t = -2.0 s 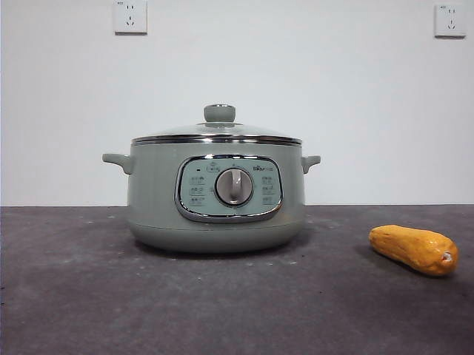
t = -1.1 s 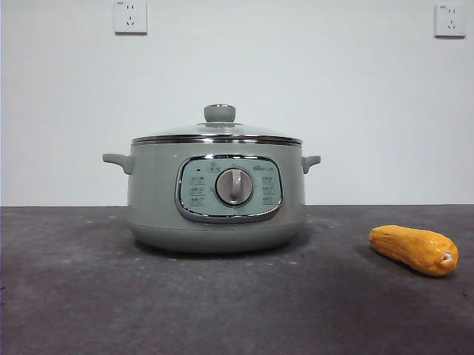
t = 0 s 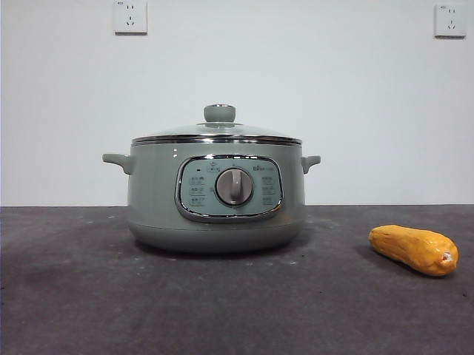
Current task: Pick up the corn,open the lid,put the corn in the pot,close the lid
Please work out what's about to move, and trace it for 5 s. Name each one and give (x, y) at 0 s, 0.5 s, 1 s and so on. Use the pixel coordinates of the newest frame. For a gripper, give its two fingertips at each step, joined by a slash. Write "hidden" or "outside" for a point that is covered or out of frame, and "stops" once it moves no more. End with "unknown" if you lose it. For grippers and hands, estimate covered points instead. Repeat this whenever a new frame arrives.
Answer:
yellow corn cob: (414, 250) (414, 250) (414, 250) (418, 250) (415, 229) (433, 33) hidden hidden hidden hidden hidden
glass pot lid with knob: (217, 129) (217, 129) (217, 129) (217, 129) (217, 129) (217, 129) (217, 129) (217, 129) (217, 129) (213, 109) (201, 61)
left gripper: outside outside outside outside (30, 6)/(63, 0) (140, 22)/(183, 2) (196, 97)/(241, 91) (202, 119)/(245, 115) (208, 118)/(239, 115) (203, 94)/(229, 91) (191, 41)/(219, 35)
right gripper: outside outside (389, 175)/(461, 189) (405, 245)/(454, 241) (407, 237)/(445, 227) (422, 38)/(458, 28) outside outside outside outside outside

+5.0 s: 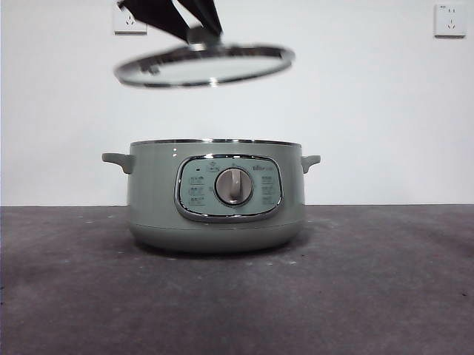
yellow corn cob: hidden (371, 6) (258, 35) (213, 140) hidden hidden hidden hidden hidden hidden hidden
glass pot lid with knob: (204, 63) (110, 21) (52, 44) (26, 1) (24, 1) (24, 1) (40, 10) (94, 42) (152, 57) (196, 96) (213, 125)
left gripper: (191, 41)/(219, 35) outside outside outside outside outside outside (92, 21)/(133, 16) (133, 31)/(168, 24) (183, 76)/(212, 71) (203, 109)/(230, 105)
right gripper: outside (357, 3)/(394, 10) (247, 37)/(276, 42) (207, 147)/(229, 148) (216, 176)/(241, 178) (215, 175)/(250, 178) (206, 160)/(255, 167) outside outside outside outside

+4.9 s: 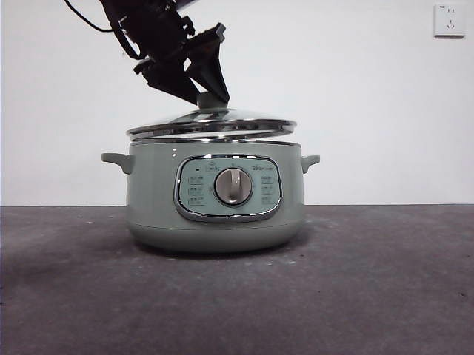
left gripper: (201, 105)/(227, 101) (207, 118)/(235, 115) (204, 114)/(236, 110) (189, 59)/(227, 33) outside outside outside outside outside outside outside

